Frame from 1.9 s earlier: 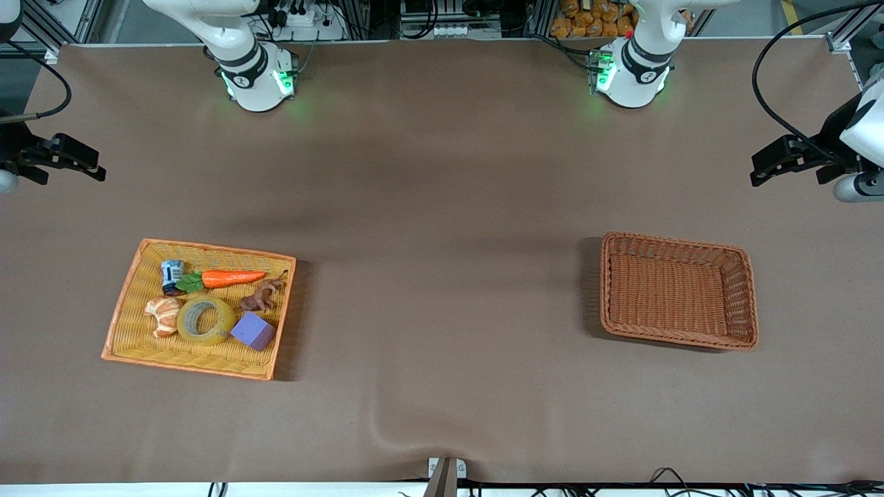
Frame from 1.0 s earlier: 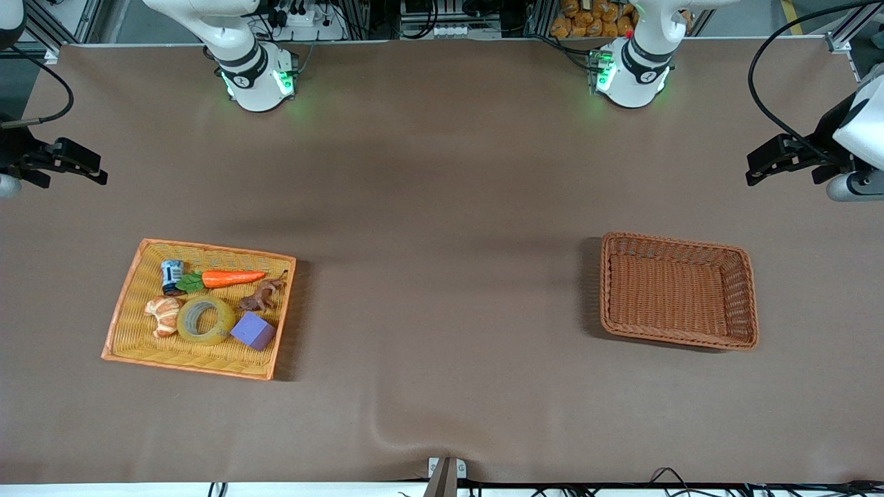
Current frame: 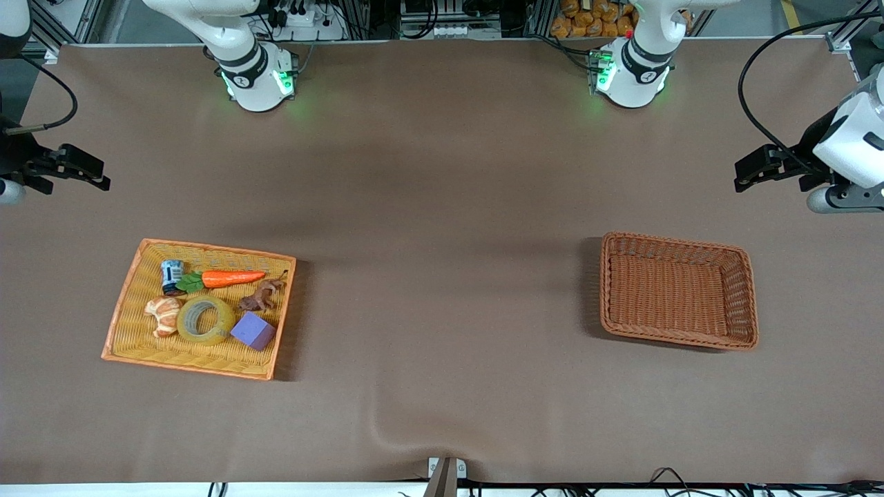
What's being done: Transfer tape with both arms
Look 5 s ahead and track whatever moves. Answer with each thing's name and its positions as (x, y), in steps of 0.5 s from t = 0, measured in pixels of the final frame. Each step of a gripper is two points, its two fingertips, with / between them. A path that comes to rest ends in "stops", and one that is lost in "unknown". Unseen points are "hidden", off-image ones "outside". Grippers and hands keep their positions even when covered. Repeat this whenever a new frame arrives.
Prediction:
yellow tape roll: (206, 319) (206, 319) (206, 319) (206, 319) (206, 319) (206, 319) (243, 305) (311, 285) (397, 271) (482, 257) (482, 257)
robot's left gripper: (739, 187)/(798, 186) (736, 193)/(795, 192) (735, 196)/(794, 195) (724, 209)/(782, 209) (708, 220)/(764, 221) (701, 218)/(757, 220) (694, 209)/(752, 213) (681, 212)/(737, 217) (680, 218)/(737, 223) (658, 227)/(712, 234) (625, 259)/(675, 269)
robot's right gripper: (53, 189)/(106, 185) (116, 238)/(166, 229) (168, 295)/(210, 279) (188, 314)/(225, 299) (202, 315)/(233, 301) (213, 312)/(221, 308) (206, 303)/(215, 298) (348, 256)/(358, 253) (471, 245)/(480, 245) (485, 250)/(507, 252) (376, 263)/(419, 268)

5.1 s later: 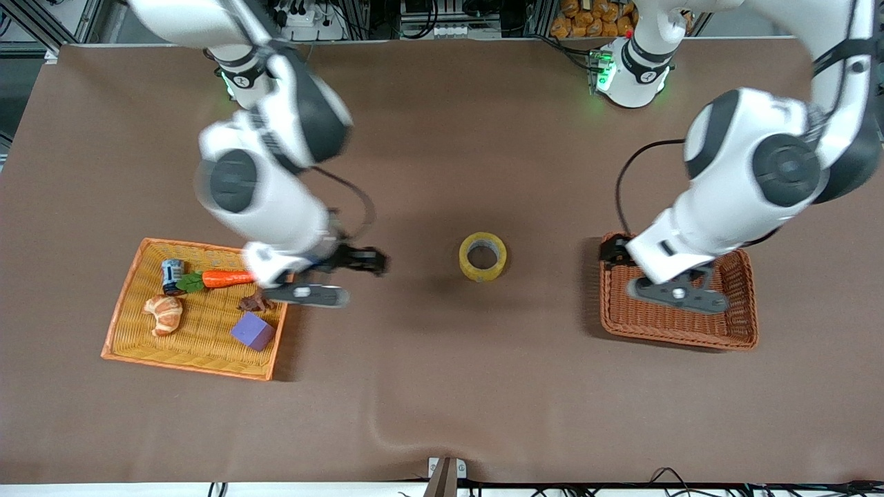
yellow tape roll: (482, 257) (482, 257) (482, 257) (482, 257) (485, 256) (493, 258) (543, 264) (617, 267) (672, 273) (666, 287) (659, 291)
robot's left gripper: (610, 266)/(660, 276) (519, 261)/(563, 268) (481, 254)/(518, 254) (490, 250)/(526, 250) (499, 251)/(514, 251) (505, 256)/(513, 256) (566, 261)/(576, 261) (655, 268)/(666, 269) (711, 273)/(720, 275) (683, 293)/(691, 294) (676, 300)/(706, 307)
robot's right gripper: (339, 267)/(383, 271) (214, 245)/(259, 244) (84, 202)/(132, 203) (53, 180)/(105, 181) (46, 179)/(98, 177) (44, 170)/(97, 168) (32, 176)/(86, 175) (19, 183)/(75, 183) stops

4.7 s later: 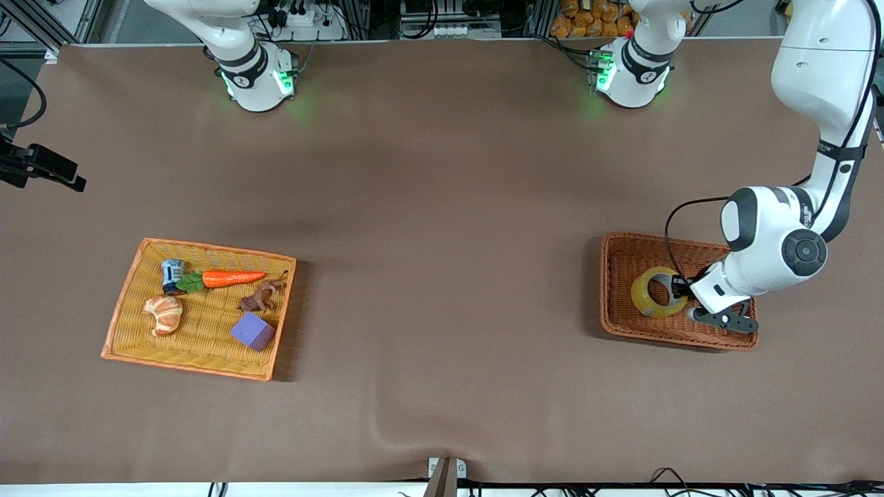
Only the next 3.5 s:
robot's left gripper: (677, 295)/(688, 297) (678, 297)/(717, 305) (721, 266)/(772, 278) (772, 214)/(835, 222) (776, 194)/(839, 194) (765, 182)/(826, 184) (763, 166)/(825, 168) (767, 163)/(828, 164)
robot's right gripper: (27, 182)/(81, 186) (25, 184)/(79, 188) (26, 184)/(80, 188) (26, 184)/(79, 188) (23, 184)/(77, 188) (18, 183)/(73, 188) (10, 180)/(64, 186) (10, 179)/(65, 185)

